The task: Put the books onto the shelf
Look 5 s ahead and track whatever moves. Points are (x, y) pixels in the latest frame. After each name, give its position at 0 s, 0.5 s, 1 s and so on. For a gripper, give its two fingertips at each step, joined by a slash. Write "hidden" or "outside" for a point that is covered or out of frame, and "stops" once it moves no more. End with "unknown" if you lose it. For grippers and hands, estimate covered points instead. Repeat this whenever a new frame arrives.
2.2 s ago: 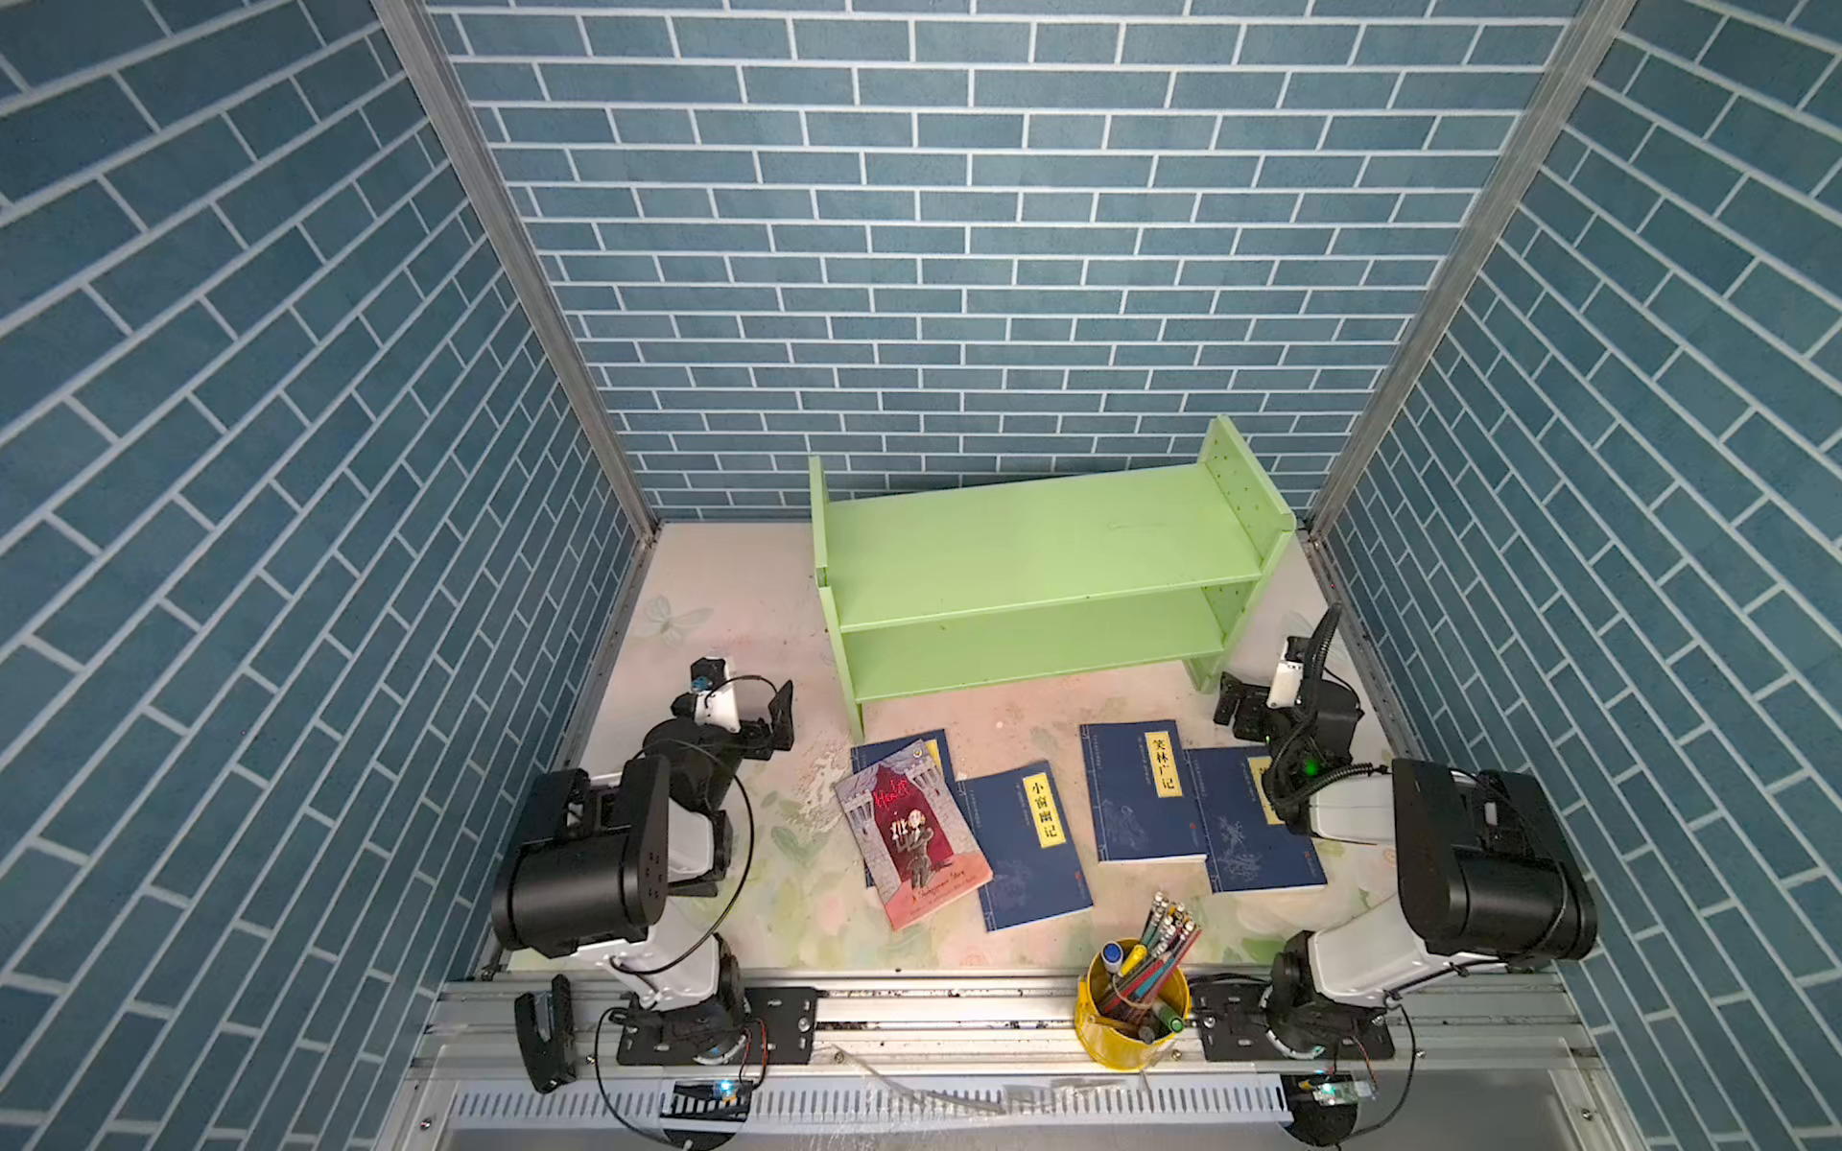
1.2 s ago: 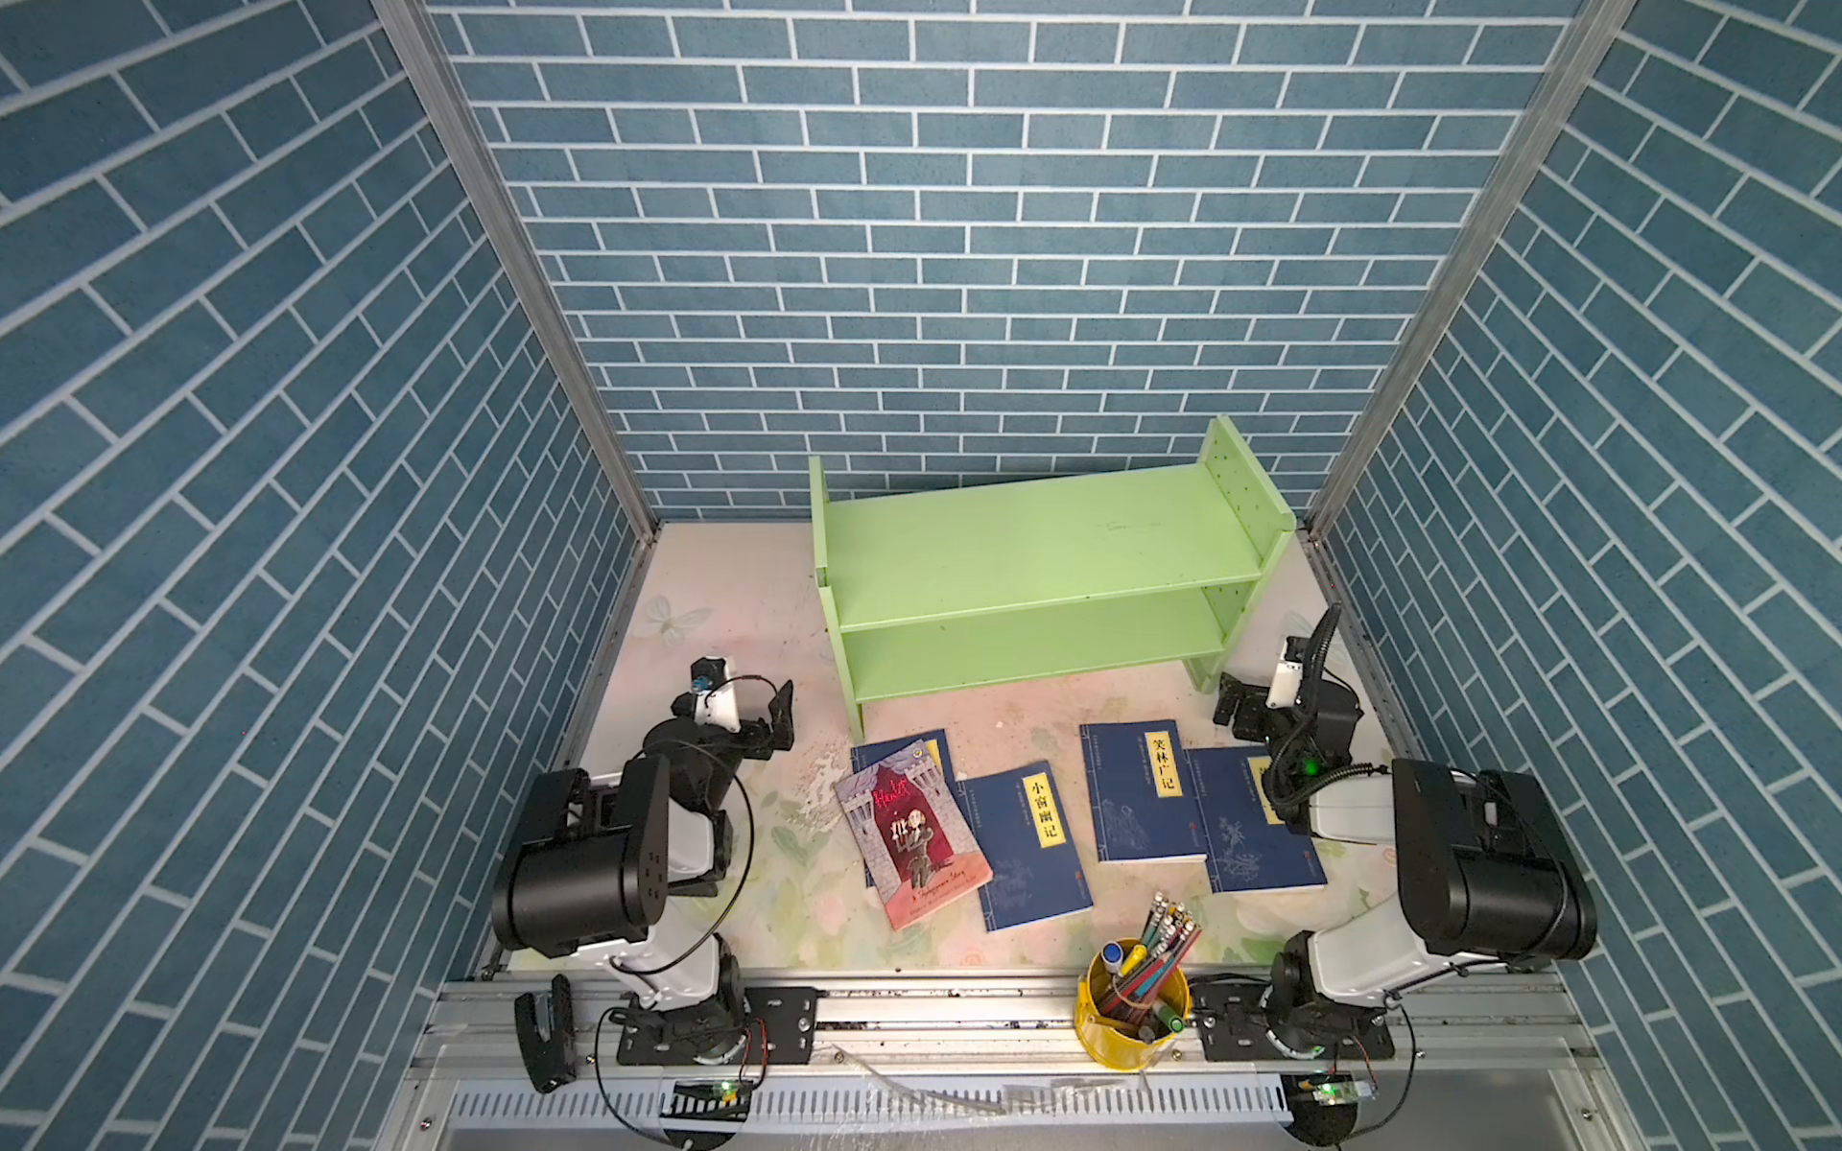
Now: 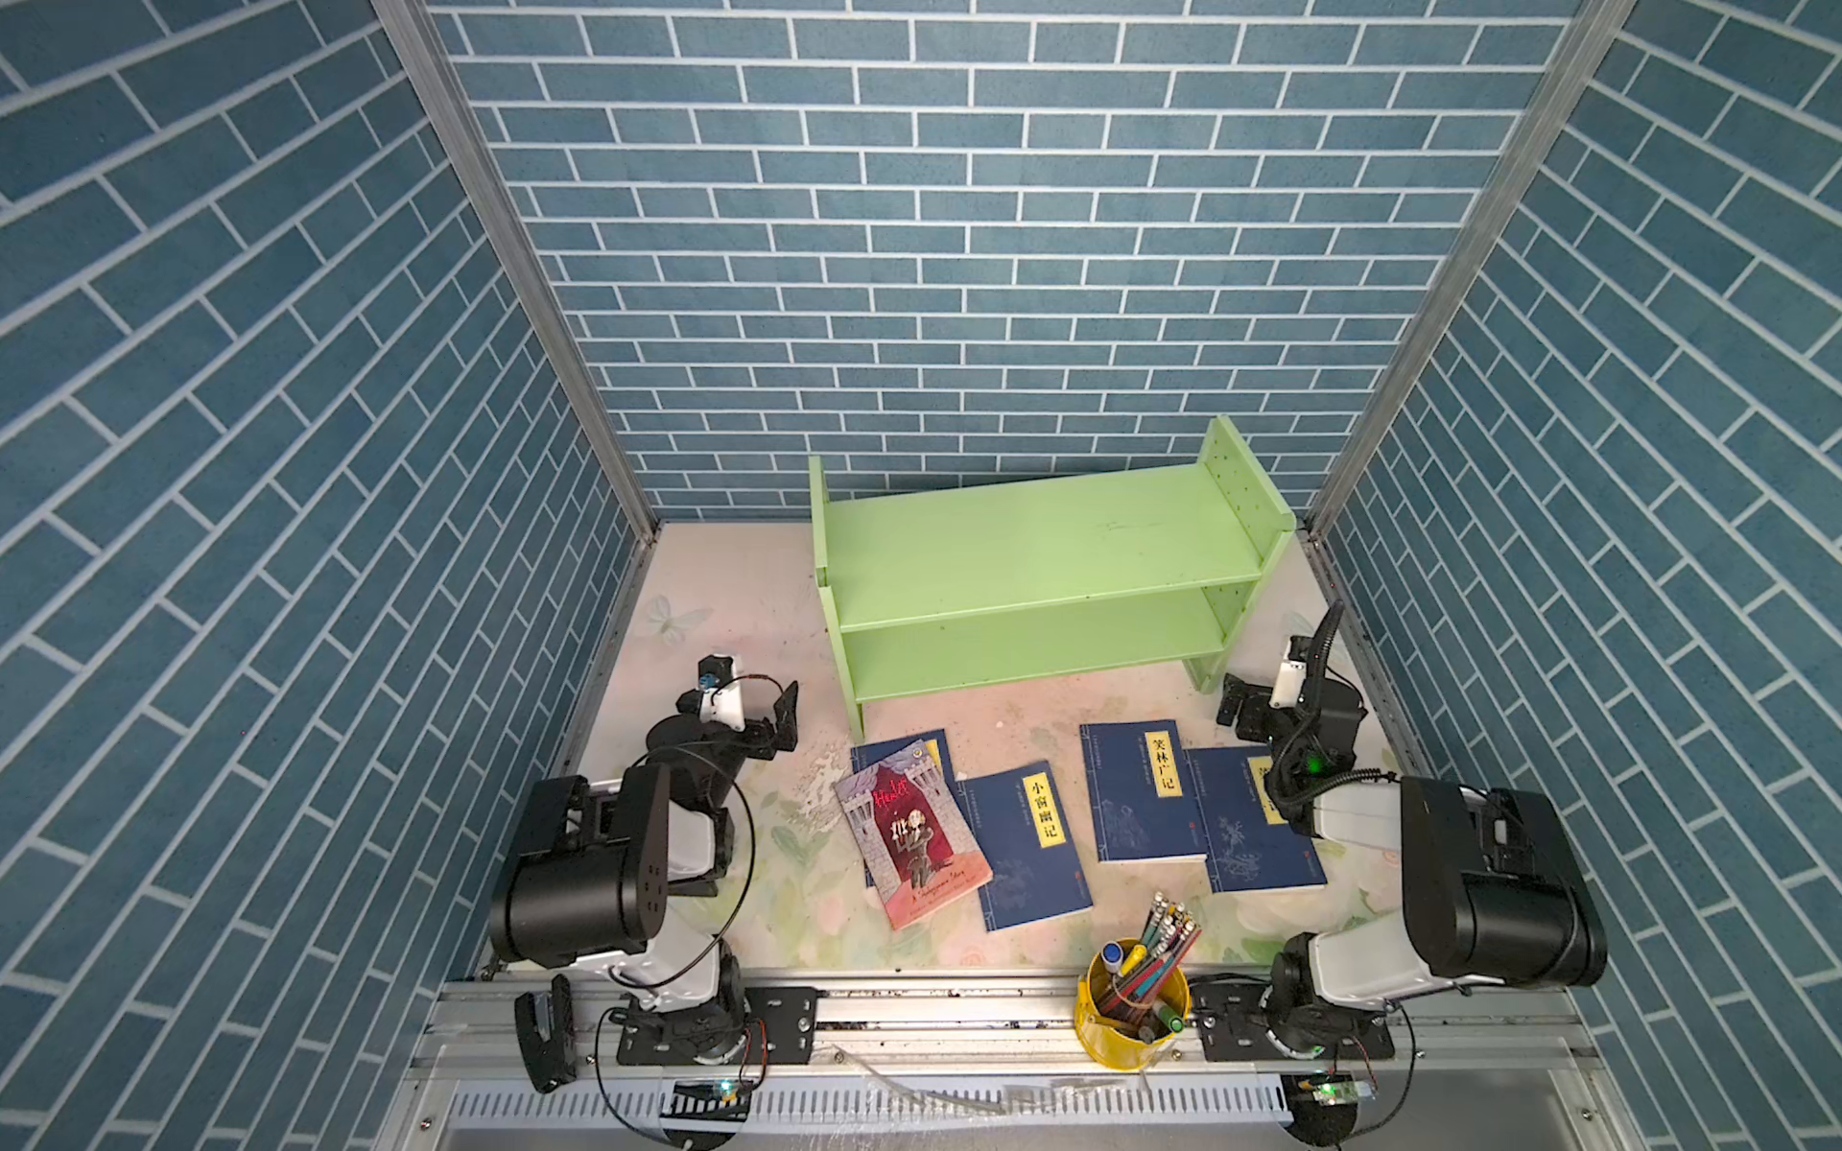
robot's left gripper: (728, 678)/(796, 686) (722, 647)/(792, 659) (718, 666)/(788, 668) (728, 703)/(788, 672) (769, 780)/(816, 733) (808, 810)/(857, 773) (827, 810)/(876, 782) (835, 810)/(878, 787) (845, 816)/(882, 795) (863, 810)/(886, 793) (862, 806)/(887, 789)
robot's right gripper: (1227, 678)/(1295, 688) (1263, 663)/(1336, 685) (1270, 694)/(1339, 734) (1196, 697)/(1247, 712) (1045, 757)/(1086, 746) (994, 792)/(1029, 781) (985, 818)/(1015, 809) (974, 828)/(1001, 819) (961, 835)/(988, 828) (954, 838)/(974, 833) (955, 834)/(961, 833)

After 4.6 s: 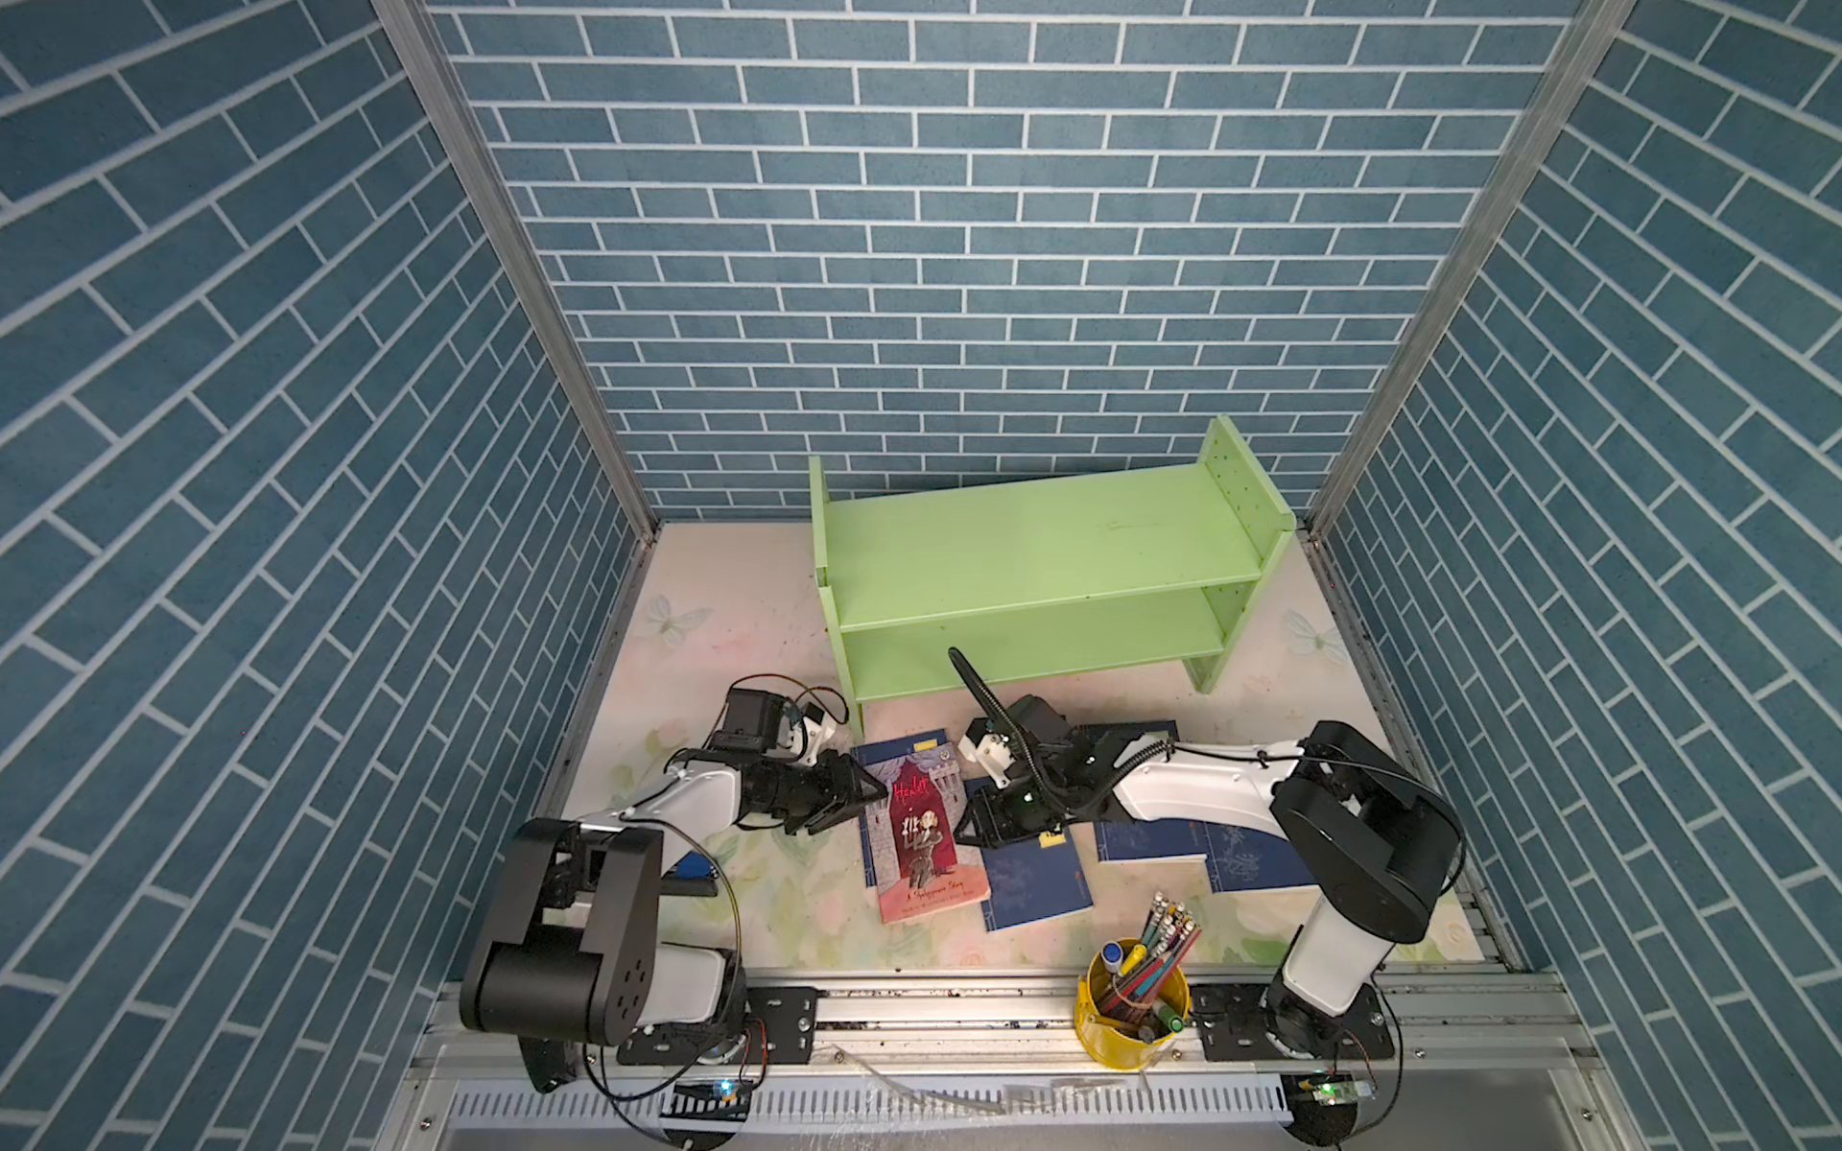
pink illustrated book: (921, 832) (918, 832) (912, 830) (901, 825) (901, 820) (904, 815) (911, 815) (918, 817) (934, 782) (943, 744) (946, 731)
robot's left gripper: (864, 808)/(886, 792) (856, 811)/(884, 793) (854, 820)/(883, 804) (851, 818)/(883, 801) (868, 801)/(872, 799) (872, 794)/(876, 791) (877, 797)/(880, 794) (887, 795)/(890, 792) (897, 771)/(900, 768) (909, 720)/(911, 718) (911, 705)/(913, 703)
robot's right gripper: (955, 840)/(972, 836) (955, 834)/(962, 833) (954, 833)/(964, 831) (935, 833)/(943, 831) (928, 832)/(944, 830) (952, 797)/(979, 793) (985, 777)/(1016, 778) (992, 767)/(1022, 776) (995, 762)/(1024, 777) (978, 780)/(1007, 799) (950, 813)/(983, 835)

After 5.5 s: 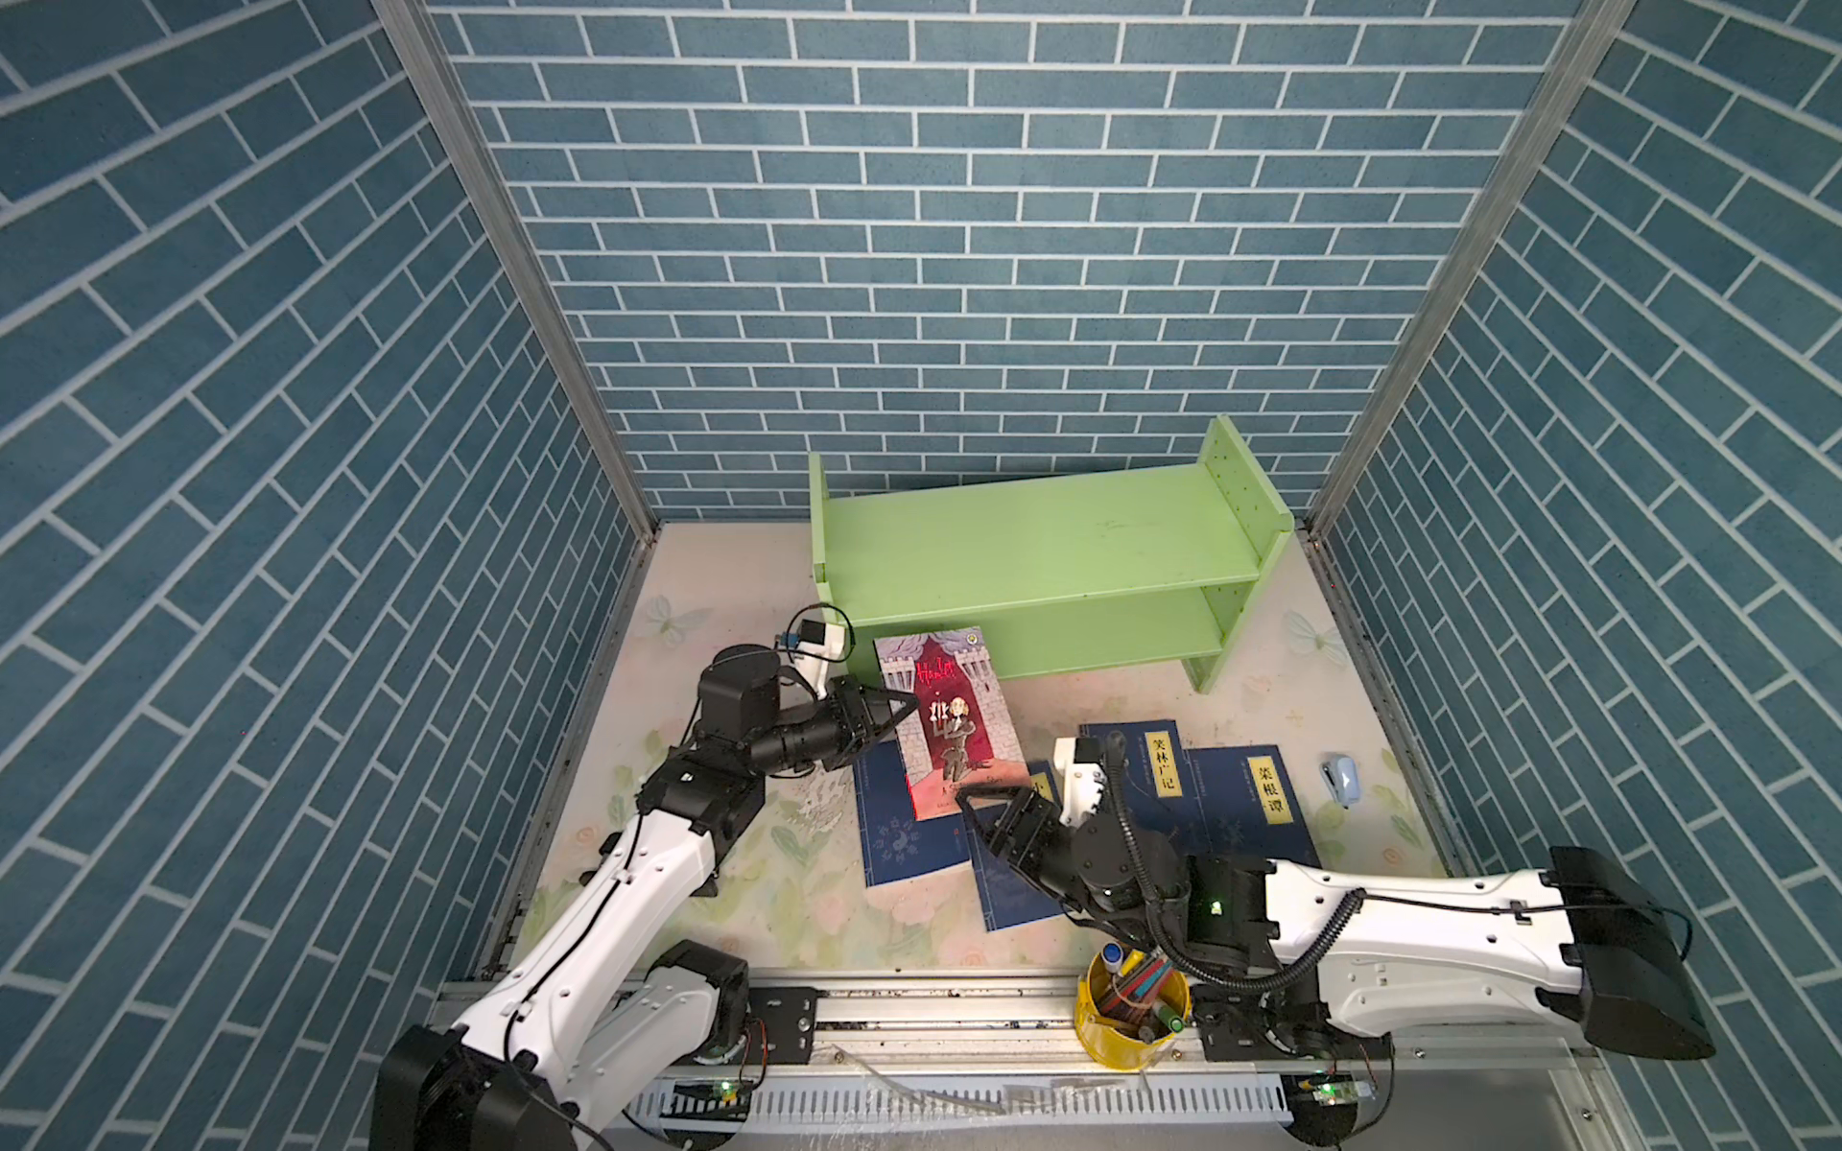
pink illustrated book: (950, 725) (953, 722) (956, 719) (975, 715) (995, 712) (1062, 729) (1059, 780) (1019, 808) (999, 809) (1007, 791) (990, 780)
robot's left gripper: (915, 703)/(916, 700) (916, 700)/(918, 698) (915, 701)/(917, 698) (916, 703)/(918, 700) (908, 727)/(925, 706) (908, 757)/(933, 755) (933, 767)/(943, 774) (926, 780)/(932, 792) (921, 786)/(927, 798) (921, 769)/(926, 773) (929, 771)/(931, 769)
robot's right gripper: (960, 796)/(986, 819) (964, 774)/(982, 799) (975, 766)/(984, 782) (998, 756)/(1002, 764) (1028, 752)/(1028, 753) (1122, 742)/(1124, 743) (1154, 785)/(1156, 785) (1073, 803)/(1076, 802) (1059, 777)/(1060, 777) (1077, 758)/(1078, 758) (1054, 742)/(1055, 742)

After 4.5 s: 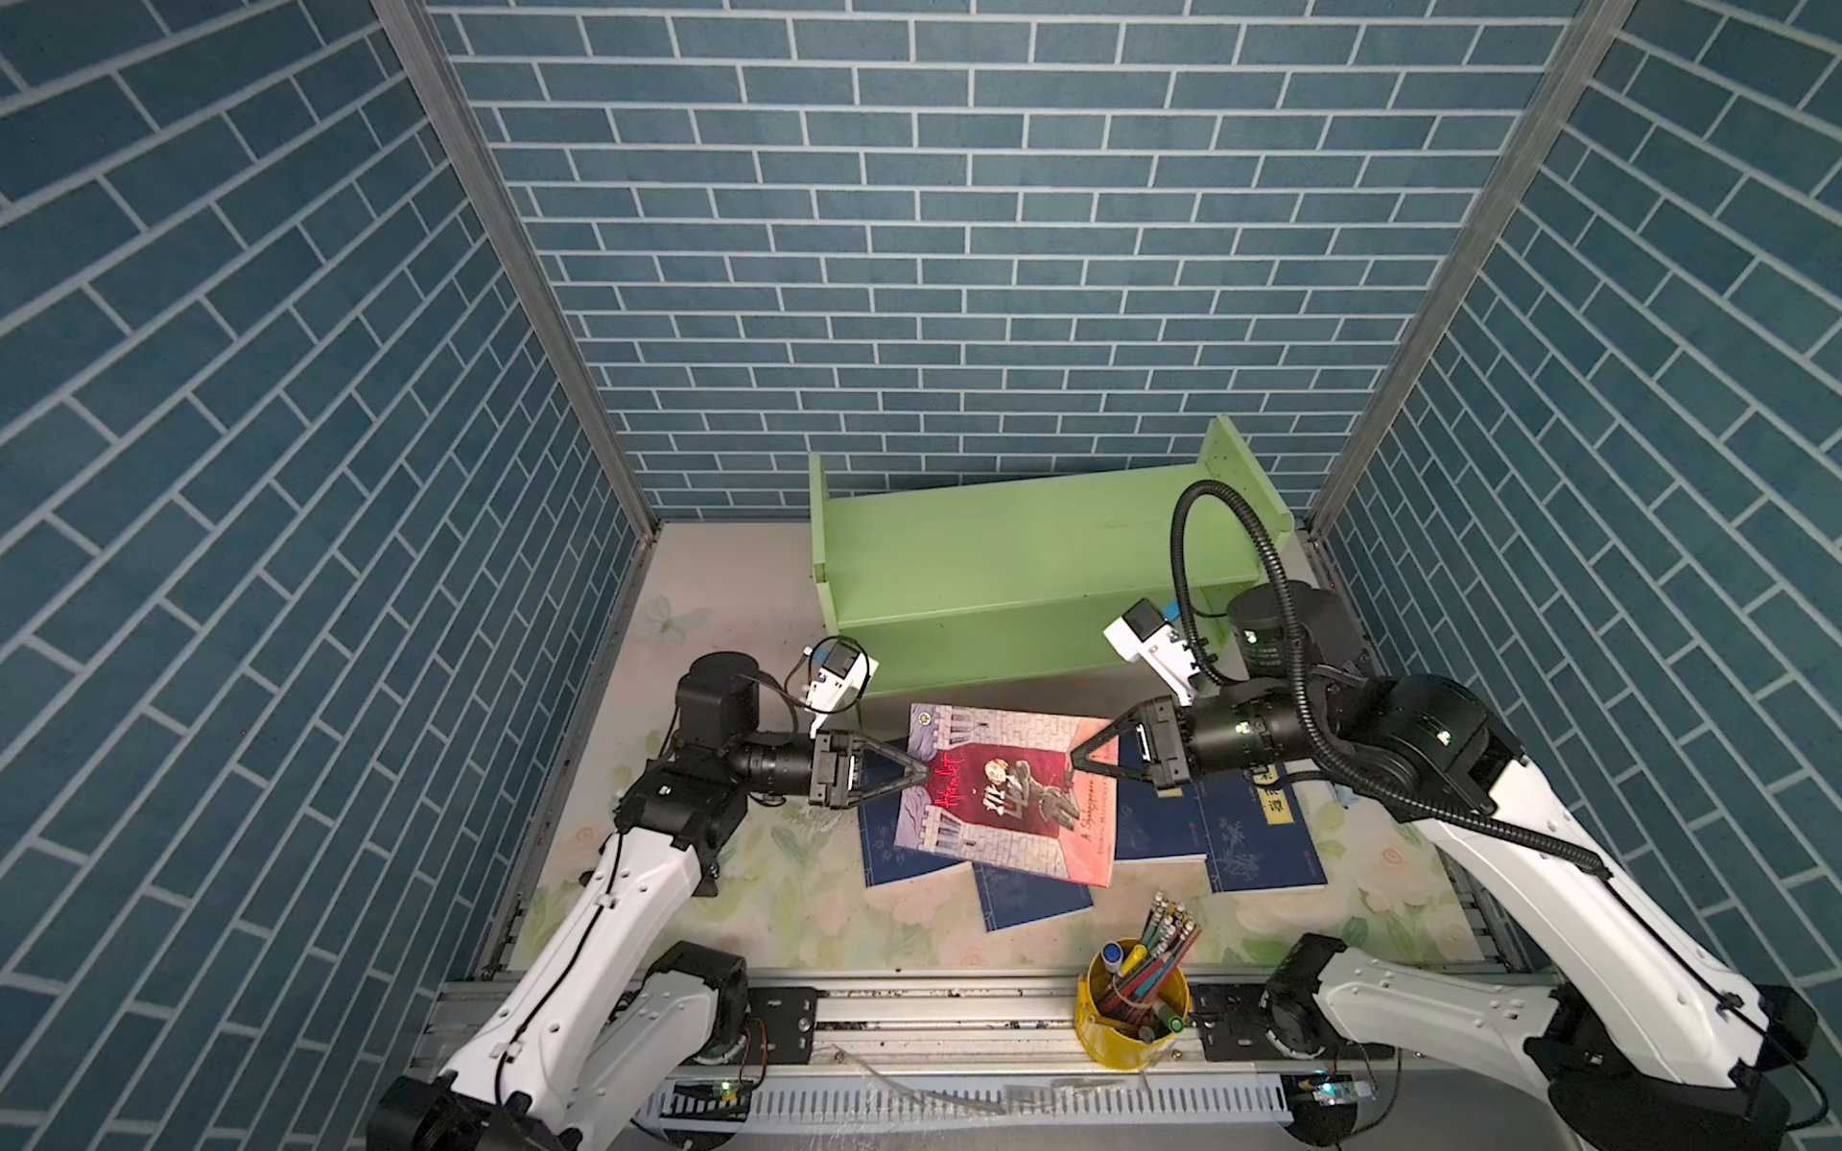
pink illustrated book: (1004, 791) (989, 780) (978, 759) (975, 721) (973, 711) (972, 710) (968, 706) (967, 705) (964, 700) (985, 695) (1003, 686)
robot's left gripper: (921, 769)/(927, 771) (929, 771)/(931, 768) (931, 756)/(931, 755) (928, 714)/(929, 713) (927, 713)/(929, 711) (926, 710)/(927, 708) (924, 709)/(925, 707) (924, 709)/(925, 707) (924, 706)/(925, 704) (904, 737)/(923, 722) (864, 757)/(893, 746)
robot's right gripper: (1076, 757)/(1077, 757) (1052, 741)/(1053, 742) (1044, 748)/(1060, 752) (1060, 769)/(1072, 778) (1057, 751)/(1064, 761) (1059, 733)/(1060, 740) (1050, 721)/(1051, 727) (1046, 715)/(1047, 722) (1045, 710)/(1045, 712) (1059, 718)/(1059, 719) (1083, 710)/(1083, 712)

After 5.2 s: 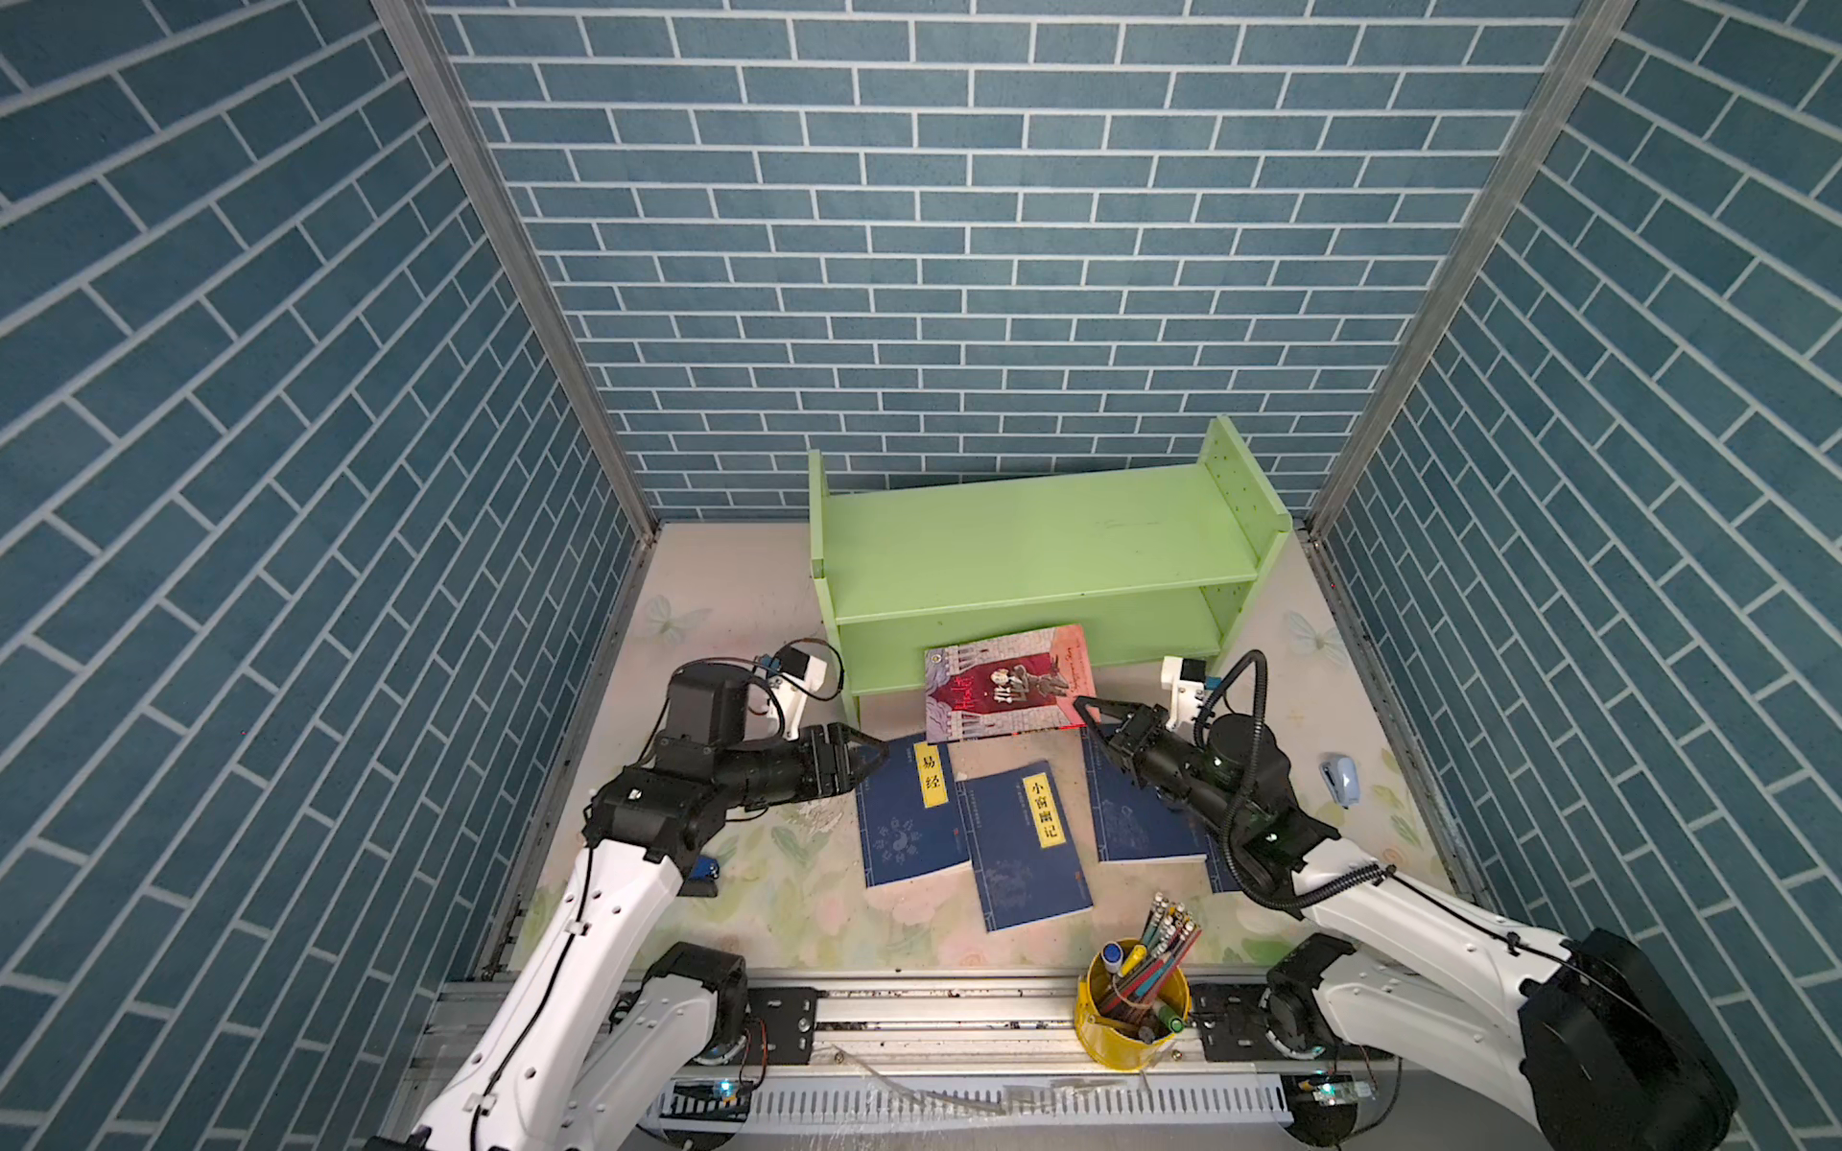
pink illustrated book: (1007, 682) (984, 656) (952, 641) (937, 638) (934, 643) stops
robot's left gripper: (860, 758)/(890, 750) (848, 742)/(880, 744) (851, 735)/(884, 736) (855, 724)/(887, 725) (856, 728)/(887, 727) (854, 727)/(886, 728) (841, 728)/(876, 734) (833, 735)/(871, 747) (827, 737)/(866, 752) (808, 734)/(848, 748) (807, 739)/(849, 755)
robot's right gripper: (1079, 701)/(1079, 702) (1054, 671)/(1054, 672) (1024, 648)/(1024, 650) (999, 650)/(999, 652) (998, 647)/(1000, 652) (998, 649)/(1003, 664) (1012, 656)/(1020, 673) (1031, 661)/(1038, 672) (1024, 654)/(1029, 662) (1011, 646)/(1016, 653) (999, 644)/(1002, 651)

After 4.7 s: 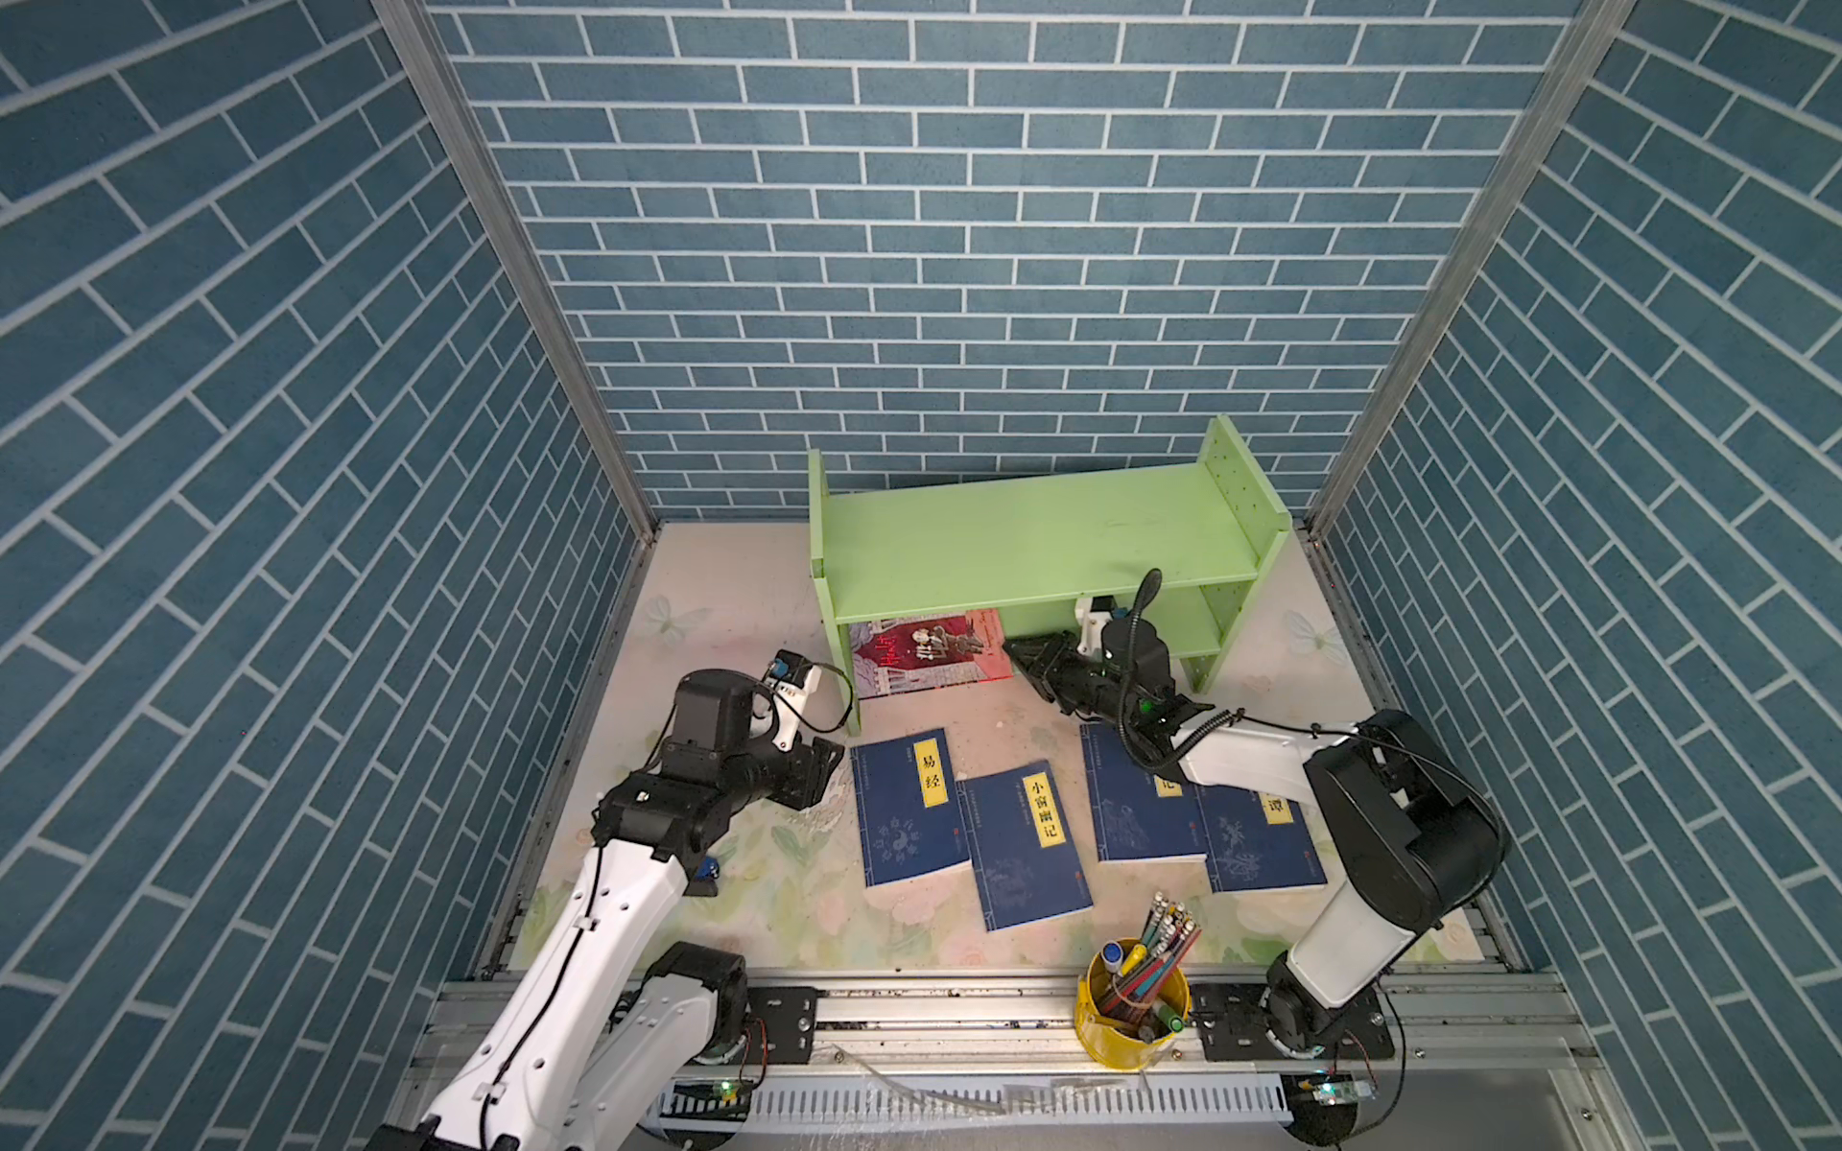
robot's left gripper: (801, 737)/(843, 752) (813, 727)/(854, 744) (816, 710)/(856, 728) (817, 697)/(858, 716) (817, 691)/(857, 710) (815, 683)/(855, 703) (805, 690)/(845, 706) (801, 709)/(837, 710) (826, 723)/(856, 721) stops
robot's right gripper: (1006, 643)/(1011, 651) (998, 643)/(1002, 650) (1006, 649)/(1011, 658) (1011, 670)/(1017, 677) (1011, 683)/(1017, 690) (1015, 689)/(1020, 696) (995, 700)/(1000, 705) (953, 723)/(954, 723) (938, 701)/(938, 702) (937, 695)/(937, 695) (932, 685)/(932, 685)

